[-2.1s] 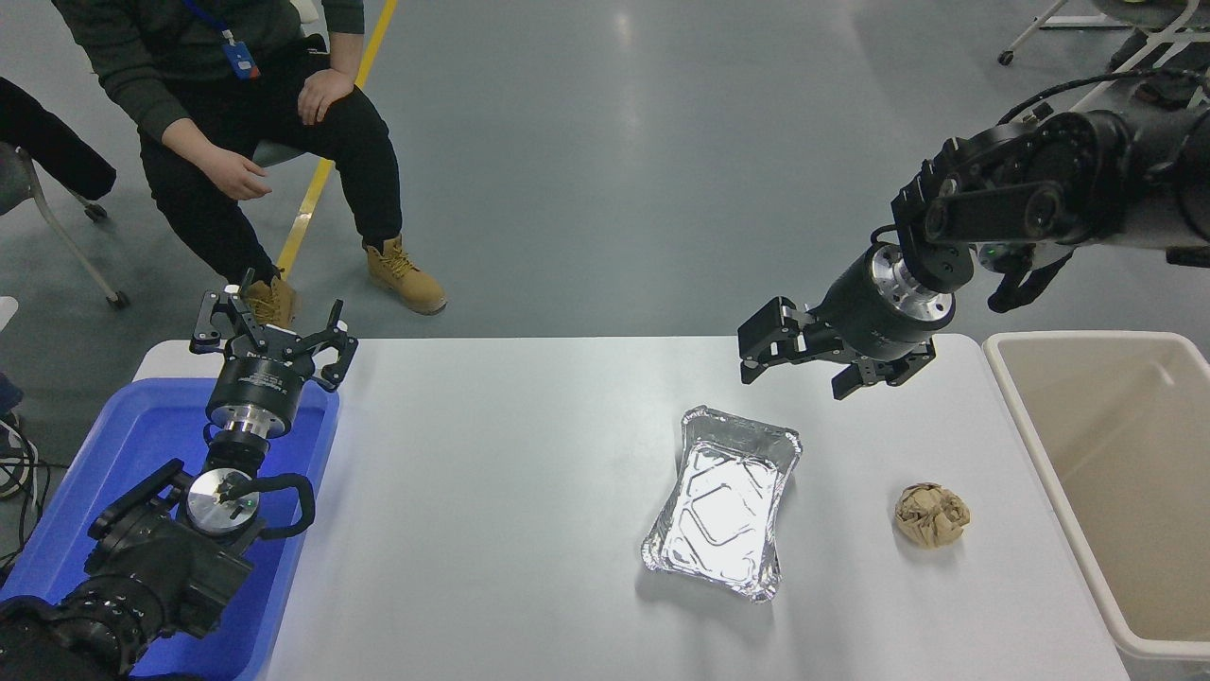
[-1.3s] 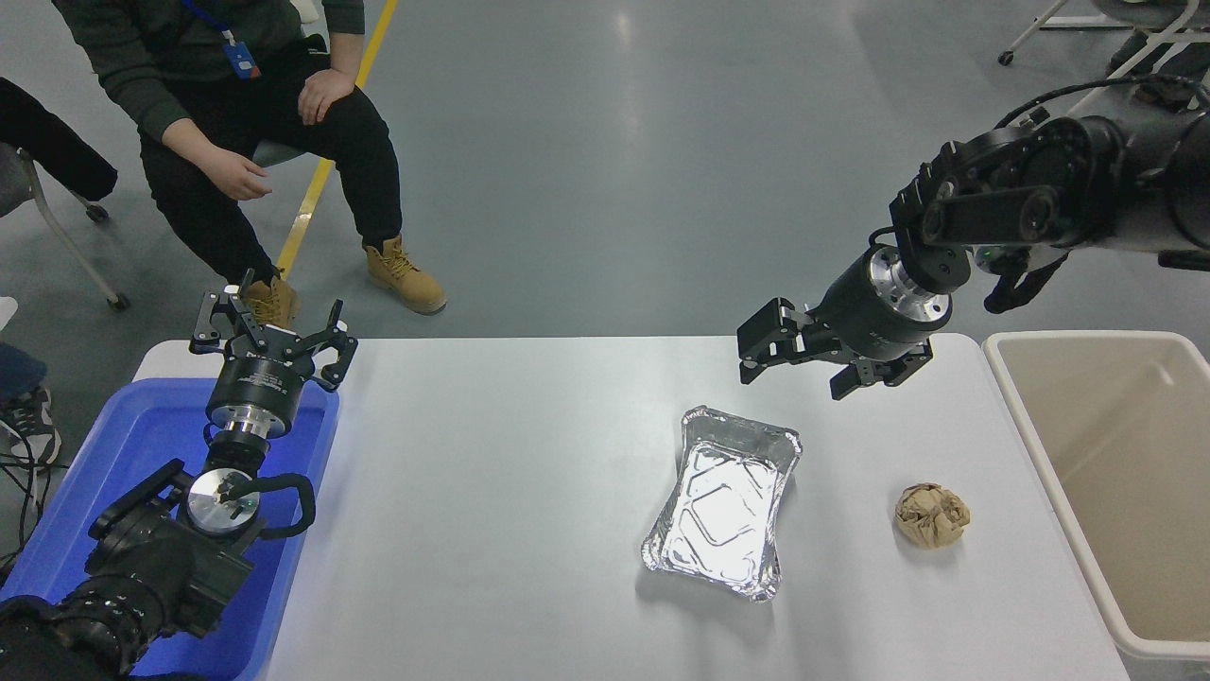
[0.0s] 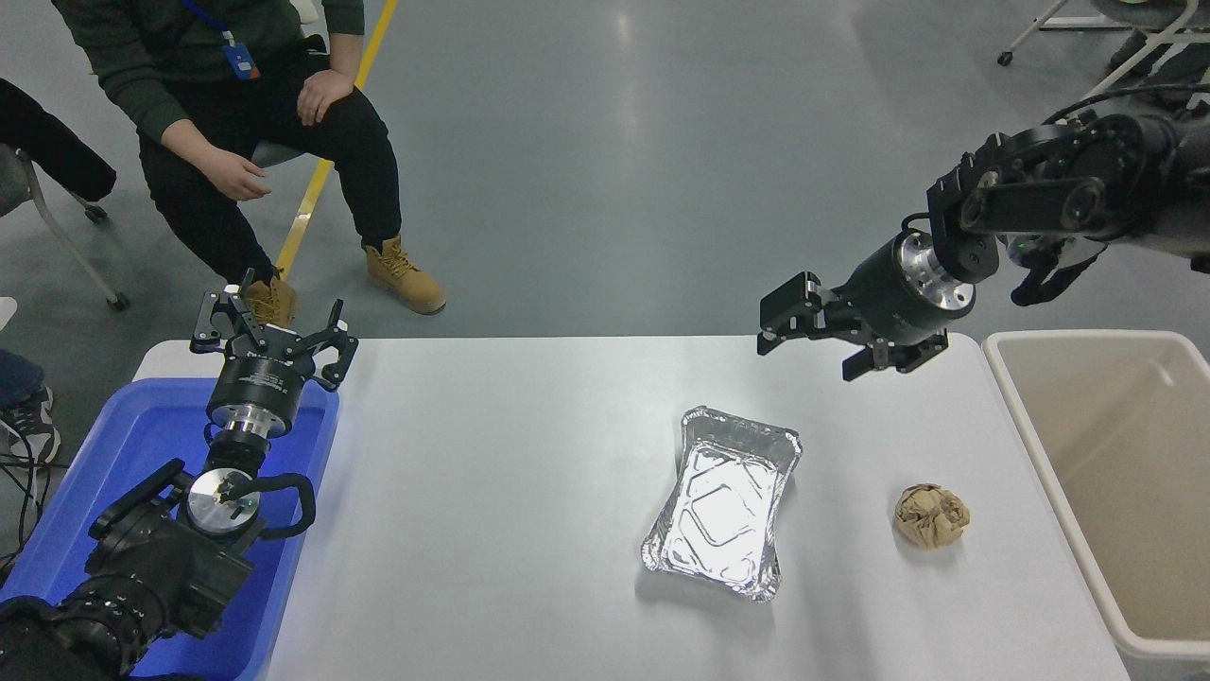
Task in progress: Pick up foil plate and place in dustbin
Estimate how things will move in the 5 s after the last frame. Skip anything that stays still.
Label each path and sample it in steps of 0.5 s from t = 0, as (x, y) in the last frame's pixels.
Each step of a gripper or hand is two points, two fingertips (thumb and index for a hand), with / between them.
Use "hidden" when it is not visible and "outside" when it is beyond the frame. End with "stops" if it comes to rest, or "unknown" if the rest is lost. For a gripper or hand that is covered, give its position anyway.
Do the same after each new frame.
silver foil tray: (722, 503) (722, 503) (722, 503) (722, 503) (723, 503) (728, 491) (737, 459) (756, 379) (785, 276) (811, 282) (1029, 230)
right gripper: (764, 348)/(847, 375) (751, 423)/(828, 442) (746, 472)/(813, 492) (742, 509)/(794, 526) (745, 521)/(775, 533) (758, 507)/(766, 515) (768, 463)/(775, 472) (789, 367)/(798, 384) (832, 257)/(841, 286) (856, 257)/(868, 287) (1075, 231)/(1069, 267)
human hand on the left: (263, 172)/(270, 189) (263, 172)/(270, 189) (263, 172)/(270, 189) (263, 172)/(270, 189) (263, 172)/(270, 189) (259, 163)/(266, 180) (248, 139)/(254, 154) (189, 97)/(196, 116) (181, 100)/(197, 112) stops
human hand on the right: (301, 108)/(306, 123) (301, 108)/(306, 123) (301, 108)/(306, 123) (301, 108)/(306, 123) (301, 108)/(306, 123) (303, 117)/(311, 132) (309, 141)/(324, 156) (276, 147)/(285, 164) (257, 148)/(261, 161) (237, 133)/(238, 148) (210, 44)/(220, 57)

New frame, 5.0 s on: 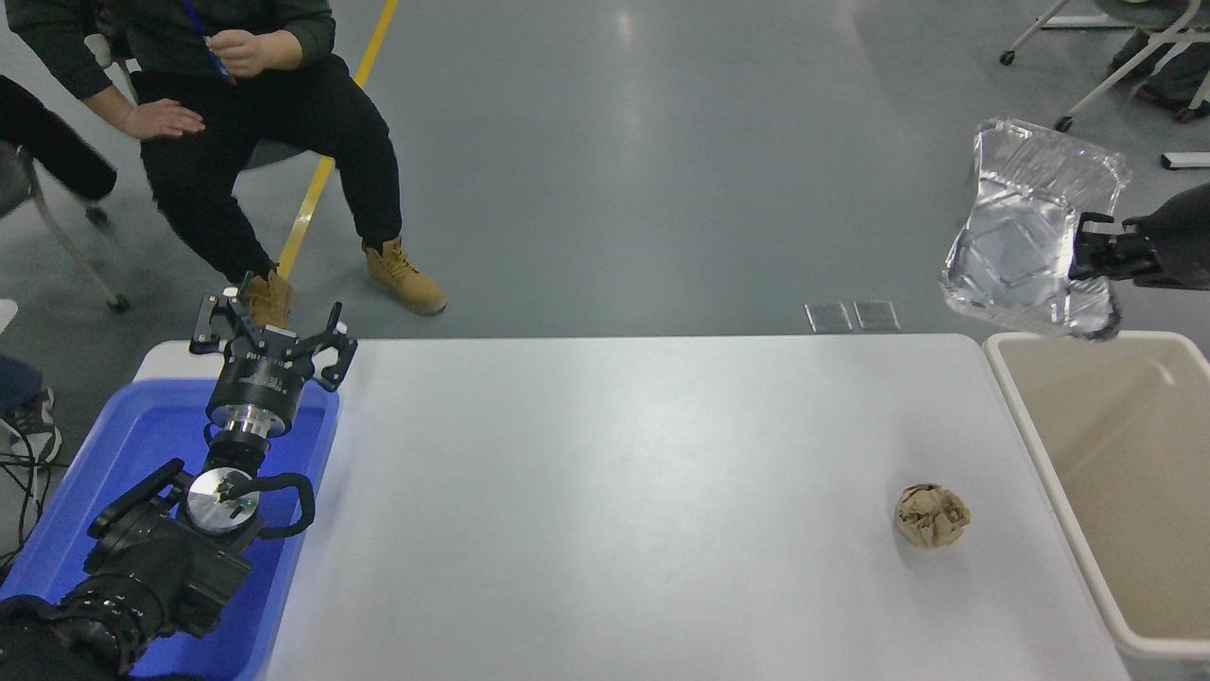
silver foil tray: (1034, 229) (1138, 275) (1185, 392) (1176, 484) hidden hidden hidden hidden hidden hidden hidden
right gripper: (1080, 231)/(1074, 267) (1167, 265)/(1163, 289) outside outside outside outside outside (1005, 58)/(1069, 105) (906, 181)/(991, 206) (889, 290)/(988, 297) (914, 367)/(1027, 366)
human hand on the right: (210, 42)/(219, 55) (248, 163)/(252, 174) (244, 171)/(248, 181) stops

